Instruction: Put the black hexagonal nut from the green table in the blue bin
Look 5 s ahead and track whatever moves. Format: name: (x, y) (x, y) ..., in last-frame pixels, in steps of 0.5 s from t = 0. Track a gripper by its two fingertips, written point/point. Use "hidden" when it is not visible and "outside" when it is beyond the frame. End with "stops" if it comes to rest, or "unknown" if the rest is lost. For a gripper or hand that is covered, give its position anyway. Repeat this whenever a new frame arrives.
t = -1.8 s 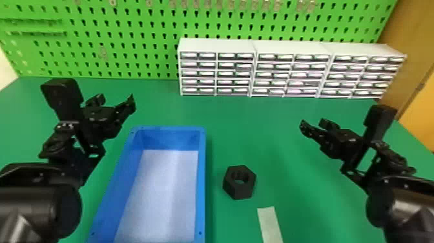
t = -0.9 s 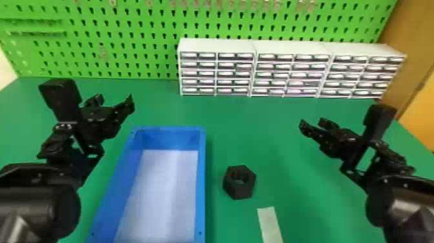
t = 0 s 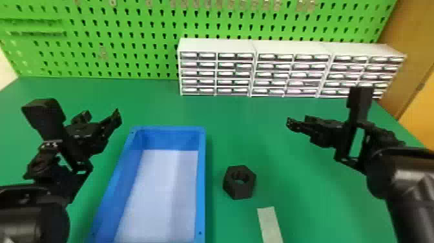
robot's left gripper: (89, 111)/(116, 110) (90, 115)/(116, 113) (95, 112)/(122, 111) stops
robot's right gripper: (288, 120)/(303, 118) (269, 120)/(284, 118) (247, 135)/(262, 132) (233, 147)/(248, 143) (234, 158)/(249, 154) (244, 163)/(260, 158) (248, 166)/(264, 161) (248, 169)/(264, 163) (245, 172)/(261, 166) (242, 175)/(258, 168) (243, 178)/(259, 172)

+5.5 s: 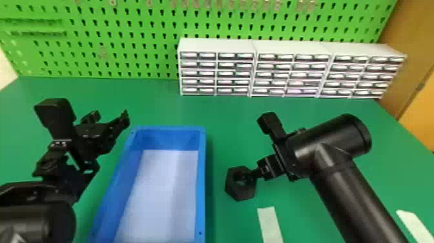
black hexagonal nut: (241, 183) (241, 183) (242, 183) (243, 184) (243, 186) (245, 187) (246, 185) (246, 183) (252, 176) (261, 165) (269, 146)
robot's right gripper: (244, 179)/(260, 173) (245, 179)/(261, 172) (245, 180)/(261, 174) (245, 182)/(261, 175) (245, 183)/(261, 177) (246, 184)/(259, 178) (249, 182)/(255, 180) (251, 181)/(255, 178) (254, 177)/(258, 175) (262, 165)/(267, 163) (277, 145)/(281, 143)

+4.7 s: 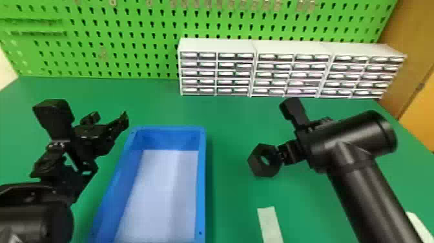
black hexagonal nut: (264, 160) (272, 136) (269, 107) (258, 82) (227, 86) (196, 105) (179, 127) (169, 140) (163, 145) (168, 151) (175, 157)
robot's right gripper: (269, 158)/(273, 156) (276, 134)/(281, 132) (274, 103)/(279, 102) (267, 76)/(272, 75) (230, 76)/(235, 74) (201, 99)/(206, 96) (183, 121)/(187, 118) (172, 134)/(177, 130) (168, 137)/(173, 133) (165, 142)/(178, 132) (165, 142)/(178, 131)

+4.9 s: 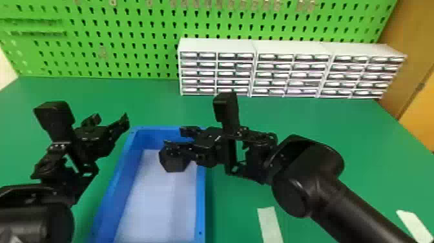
robot's left gripper: (99, 115)/(125, 114) (100, 115)/(126, 114) (99, 116)/(125, 115) (100, 115)/(126, 114) (103, 114)/(128, 112) (104, 109)/(129, 107) (104, 105)/(129, 103) (107, 105)/(131, 103) stops
robot's right gripper: (164, 142)/(178, 131) (170, 141)/(185, 130) (197, 130)/(212, 121) (249, 109)/(266, 106) (295, 110)/(311, 111) (311, 119)/(328, 121) (323, 123)/(340, 126) (321, 122)/(337, 124) (324, 128)/(341, 131) (324, 127)/(340, 130) (323, 125)/(339, 128)

